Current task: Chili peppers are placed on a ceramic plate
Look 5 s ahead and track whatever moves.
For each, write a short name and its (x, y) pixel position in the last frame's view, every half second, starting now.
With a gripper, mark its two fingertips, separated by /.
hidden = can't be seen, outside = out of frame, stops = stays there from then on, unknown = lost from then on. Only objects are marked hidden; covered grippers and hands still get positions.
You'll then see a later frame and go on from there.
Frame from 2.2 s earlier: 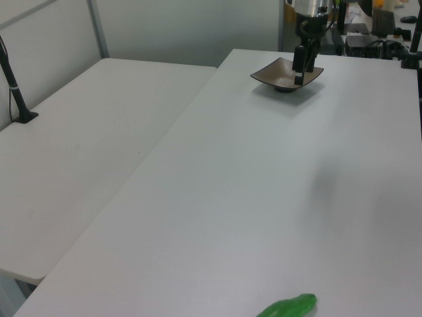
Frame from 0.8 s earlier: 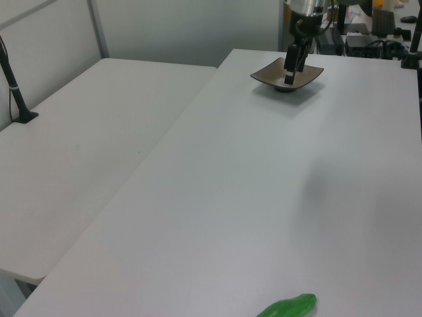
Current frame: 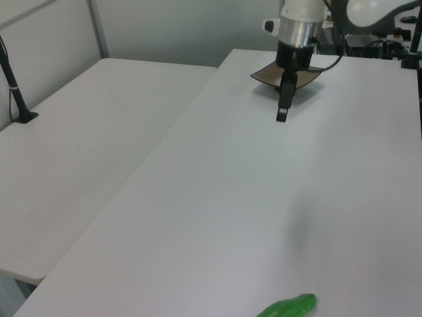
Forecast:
green chili pepper: (284, 310) (284, 310) (284, 310) (284, 310) (284, 310) (284, 310) (284, 310) (276, 312) (263, 303) (253, 271) (256, 221)
gripper: (284, 106)/(281, 121) (267, 149)/(269, 165) (261, 191)/(268, 211) (252, 223)/(261, 246) (259, 249)/(273, 275) (270, 276)/(289, 306) (273, 293)/outside (275, 315)/outside (269, 310)/outside (253, 272)/(258, 282) (258, 226)/(263, 235)

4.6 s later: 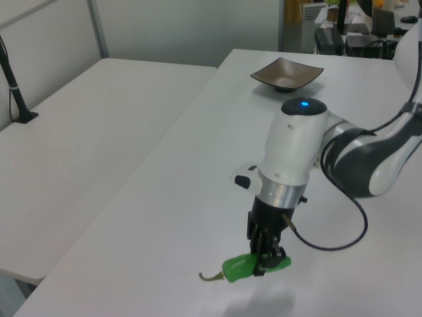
green chili pepper: (252, 265) (256, 215) (253, 158) (256, 118) (262, 85) (272, 60) (282, 52) (284, 65) (283, 79) stops
gripper: (253, 267)/(258, 277) (259, 217)/(264, 226) (255, 156)/(259, 164) (259, 114)/(260, 121) (266, 87)/(265, 94) (277, 59)/(273, 64) (286, 52)/(282, 56) (293, 55)/(282, 61) (293, 55)/(279, 63) (299, 68)/(286, 76) (314, 66)/(302, 73)

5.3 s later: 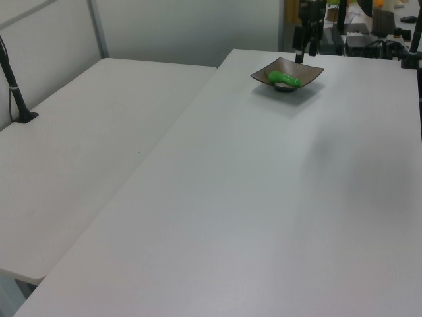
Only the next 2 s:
gripper: (312, 56)/(299, 63) (313, 55)/(300, 64) (309, 62)/(297, 72) (311, 62)/(299, 74) (312, 62)/(300, 75)

